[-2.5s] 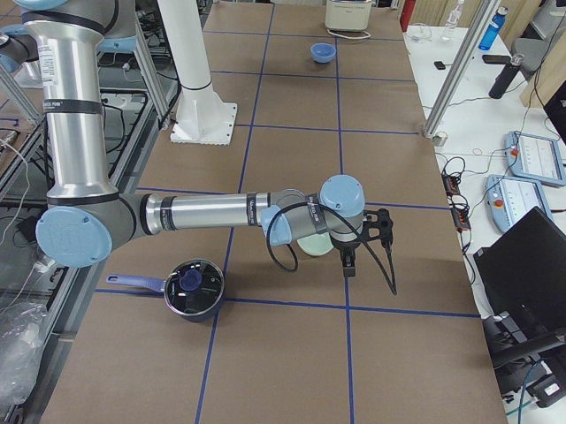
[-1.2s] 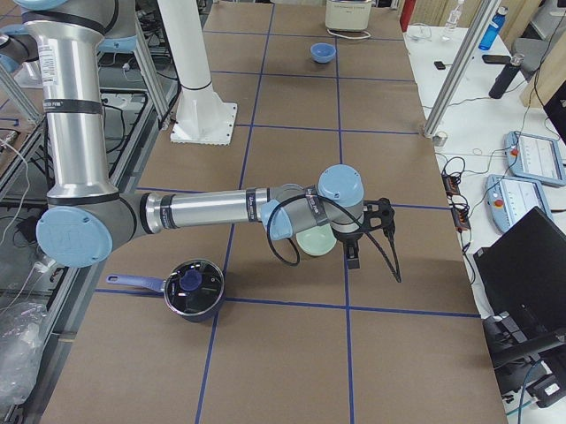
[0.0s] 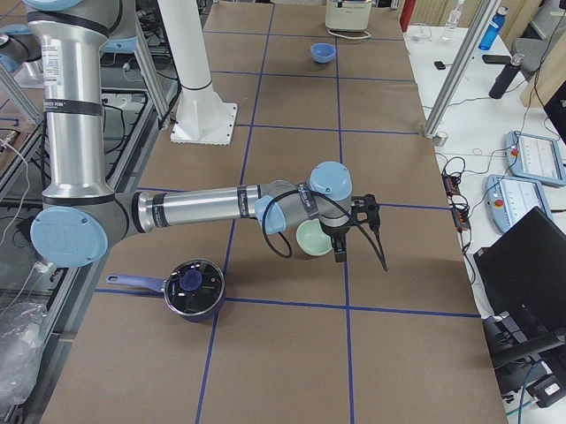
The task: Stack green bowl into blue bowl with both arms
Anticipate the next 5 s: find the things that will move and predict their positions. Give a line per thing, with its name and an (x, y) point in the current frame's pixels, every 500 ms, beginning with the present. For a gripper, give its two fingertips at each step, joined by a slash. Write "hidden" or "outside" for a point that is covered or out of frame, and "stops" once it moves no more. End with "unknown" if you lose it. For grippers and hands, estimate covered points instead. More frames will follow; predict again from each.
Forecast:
blue bowl: (323, 53) (323, 53) (323, 53) (323, 53) (323, 53) (323, 53) (324, 53) (324, 54) (323, 66) (322, 80) (318, 91)
left gripper: outside outside outside (329, 46)/(329, 42) (326, 50)/(326, 46) (326, 51)/(326, 47) (326, 51)/(326, 47) (327, 50)/(327, 48) (325, 62)/(325, 59) (322, 75)/(322, 73) (318, 86)/(318, 83)
right gripper: (341, 261)/(340, 251) (339, 258)/(338, 248) (337, 254)/(336, 244) (336, 252)/(335, 242) (337, 251)/(336, 241) (337, 251)/(336, 241) (335, 252)/(334, 242) (334, 253)/(333, 244) (332, 260)/(331, 250) (330, 267)/(329, 257) (330, 268)/(328, 258)

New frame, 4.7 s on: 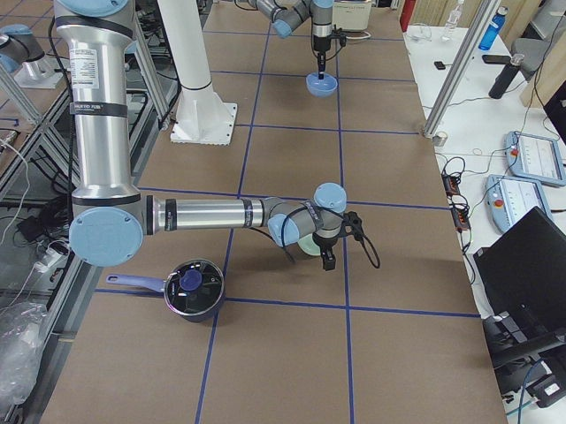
green bowl: (315, 238) (315, 238) (315, 238) (315, 238) (321, 232) (330, 220) (340, 207) (346, 199) (348, 189) (349, 163) (337, 146)
blue bowl: (321, 85) (316, 94) (312, 103) (310, 105) (308, 108) (307, 112) (306, 117) (304, 120) stops
left gripper: (321, 79)/(321, 77) (316, 88)/(316, 86) (312, 96)/(312, 94) (310, 99)/(310, 96) (308, 102)/(308, 99) (307, 106)/(307, 103) (306, 110)/(306, 107) (305, 113)/(305, 109) (309, 105)/(309, 99) (321, 76)/(321, 71) outside
right gripper: (329, 269)/(328, 259) (330, 268)/(329, 257) (331, 265)/(329, 255) (328, 260)/(327, 254) (331, 253)/(330, 249) (339, 241)/(338, 237) (348, 228)/(346, 224) (353, 221)/(352, 216) (353, 210)/(352, 205) (348, 181)/(348, 177) (334, 163)/(334, 159)

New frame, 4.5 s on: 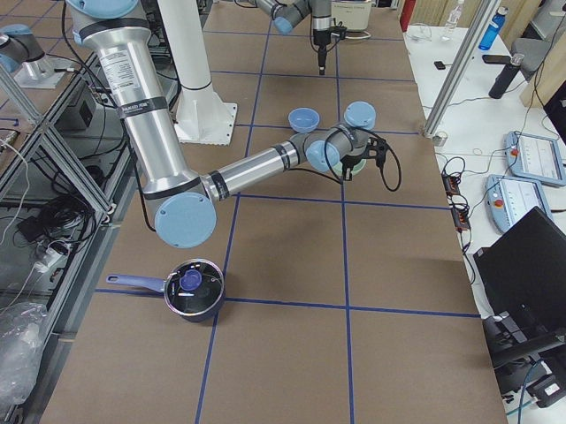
green bowl: (349, 162) (336, 146) (323, 130) (310, 114) (306, 115) stops
right gripper: (348, 180)/(348, 176) (333, 162)/(334, 158) (319, 144)/(320, 141) (304, 126)/(306, 123) (299, 125)/(301, 122) (295, 125)/(296, 122) (296, 125)/(298, 122) stops

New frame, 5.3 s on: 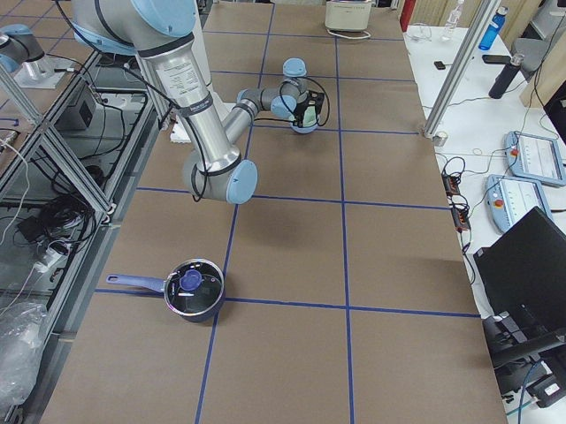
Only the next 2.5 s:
right gripper: (298, 126)/(301, 124) (303, 128)/(306, 124) (316, 132)/(316, 126) (329, 166)/(328, 159) (342, 207)/(341, 198) (355, 249)/(353, 238)

